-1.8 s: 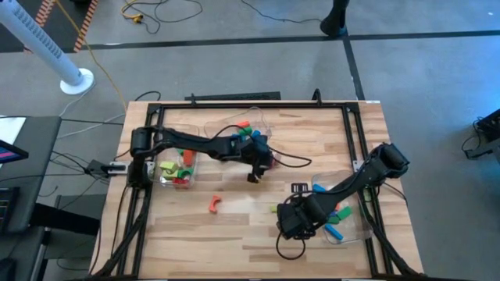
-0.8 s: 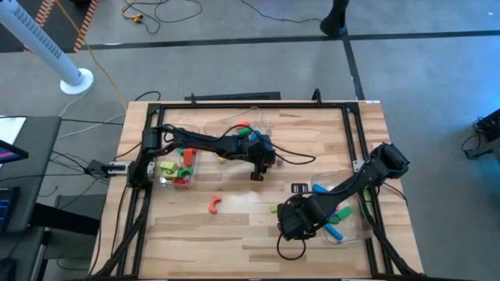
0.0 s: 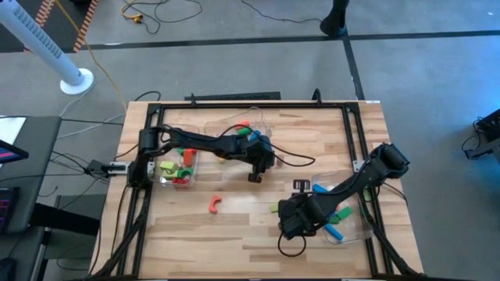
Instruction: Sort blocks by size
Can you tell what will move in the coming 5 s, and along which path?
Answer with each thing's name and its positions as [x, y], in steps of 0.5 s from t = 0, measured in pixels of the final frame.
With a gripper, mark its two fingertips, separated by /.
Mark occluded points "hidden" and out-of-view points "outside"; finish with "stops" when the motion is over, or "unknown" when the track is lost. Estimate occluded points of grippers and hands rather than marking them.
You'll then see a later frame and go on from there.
red cylinder block: hidden [262, 152] [238, 133] [228, 131] [227, 131] [227, 130] [228, 128] [228, 127] [231, 126] [240, 125] [244, 123]
robot's left gripper: [270, 161]/[269, 167] [265, 150]/[263, 157] [239, 130]/[238, 137] [227, 128]/[227, 135] [226, 128]/[226, 134] [225, 125]/[225, 132] [228, 125]/[228, 131] [228, 124]/[228, 131] [228, 125]/[228, 132] [223, 119]/[224, 132] [219, 170]/[213, 183]
robot's right gripper: [294, 206]/[294, 199] [287, 192]/[288, 186] [277, 177]/[280, 167] [259, 159]/[263, 148] [238, 150]/[241, 137] [233, 141]/[237, 128] [229, 140]/[234, 125] [230, 134]/[233, 122] [231, 132]/[233, 124] [244, 132]/[246, 124] [249, 131]/[251, 123]

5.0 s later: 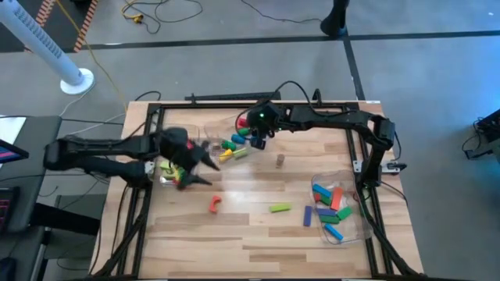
red cylinder block: [244, 123] [243, 128] [244, 132] hidden [249, 137] stops
robot's left gripper: [219, 170]/[213, 183] [221, 193]/[215, 207] [223, 199]/[217, 214] [224, 199]/[218, 214] [224, 199]/[218, 214] [226, 202]/[220, 217] [229, 204]/[223, 218] [230, 204]/[224, 218] stops
robot's right gripper: [249, 131]/[251, 123] [249, 142]/[250, 134] [247, 141]/[249, 133] [245, 141]/[248, 131] [252, 144]/[253, 132] [278, 188]/[277, 174] [289, 202]/[288, 189] [291, 205]/[290, 192] [288, 209]/[287, 198] [285, 211]/[283, 200] [285, 213]/[283, 202]

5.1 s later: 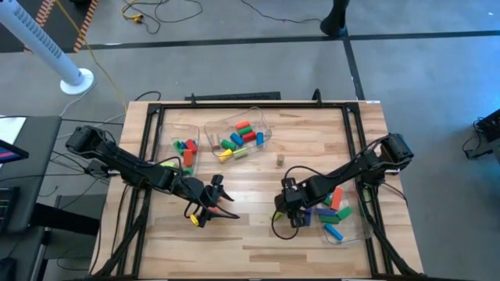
lime green rectangular block: [279, 214] [276, 214] [273, 214] [273, 212] [280, 202] [287, 192] [297, 187] [312, 192] [331, 192] [334, 200] [335, 202]
robot's right gripper: [285, 213]/[283, 201] [283, 216]/[279, 204] [283, 215]/[281, 209] [278, 211]/[276, 205] [280, 200]/[278, 193] [293, 190]/[292, 183] [307, 191]/[307, 184] [321, 197]/[322, 190] [340, 197]/[343, 190] [341, 207]/[344, 201] [343, 210]/[346, 203]

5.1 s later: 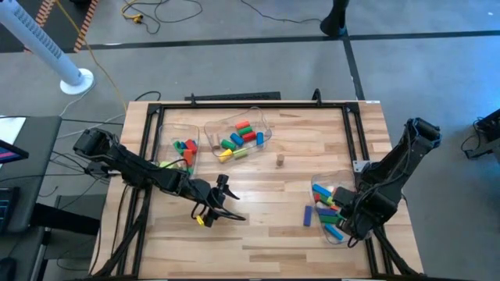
lime green rectangular block: [335, 202] [335, 202] [332, 210] [329, 215] [329, 215] hidden hidden [329, 215] stops
robot's left gripper: [239, 201]/[234, 215] [239, 201]/[234, 215] [239, 201]/[234, 215] [239, 201]/[234, 215] [231, 192]/[227, 207] [217, 187]/[217, 201] [213, 190]/[215, 203] [213, 193]/[216, 205] [214, 197]/[215, 205] [216, 200]/[216, 205] [220, 199]/[220, 204]
robot's right gripper: [342, 210]/[346, 204] [342, 211]/[346, 204] [341, 212]/[346, 203] [342, 210]/[347, 200] [329, 199]/[334, 189] [295, 192]/[298, 180] [275, 192]/[277, 181] [270, 190]/[272, 179] stops

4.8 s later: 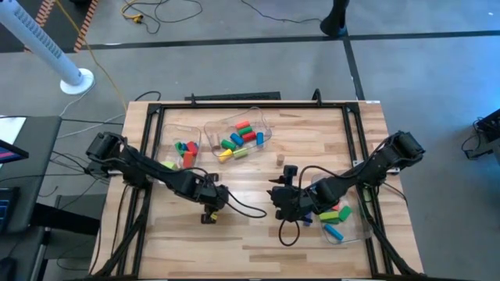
robot's left gripper: [221, 200]/[220, 205] [220, 194]/[220, 199] [214, 180]/[213, 186] [197, 156]/[198, 161] [183, 147]/[185, 152] [178, 148]/[180, 153] [179, 150]/[181, 155] [179, 149]/[182, 155] [178, 149]/[182, 156] [185, 147]/[189, 154] [216, 169]/[216, 177]
robot's right gripper: [267, 191]/[269, 180] [267, 191]/[269, 180] [268, 183]/[271, 174] [268, 182]/[271, 173] [268, 182]/[271, 173] [268, 183]/[271, 174] [268, 183]/[271, 174] [268, 183]/[271, 174] [268, 183]/[271, 174] [268, 183]/[272, 174] [272, 182]/[275, 173]

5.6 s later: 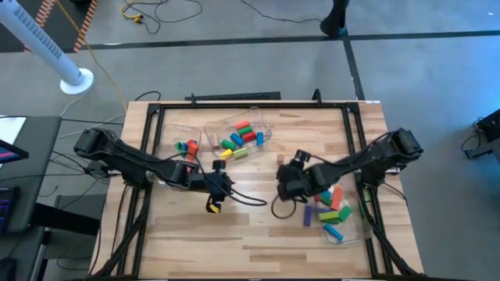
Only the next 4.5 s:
plain wooden cylinder block: [280, 161] hidden hidden hidden hidden [280, 161] hidden hidden hidden [254, 190]
robot's left gripper: [234, 184]/[233, 192] [239, 192]/[237, 200] [237, 195]/[235, 203] [237, 195]/[235, 203] [237, 195]/[235, 203] [237, 195]/[236, 203] [237, 195]/[235, 203] [237, 195]/[236, 203] [241, 189]/[239, 198] [247, 190]/[245, 200]
robot's right gripper: [283, 174]/[287, 166] [282, 164]/[285, 153] [279, 166]/[281, 154] [280, 165]/[282, 154] [281, 162]/[282, 151] [282, 157]/[282, 146] [285, 163]/[285, 154] [285, 166]/[285, 159] [269, 186]/[268, 178] [257, 199]/[255, 191]

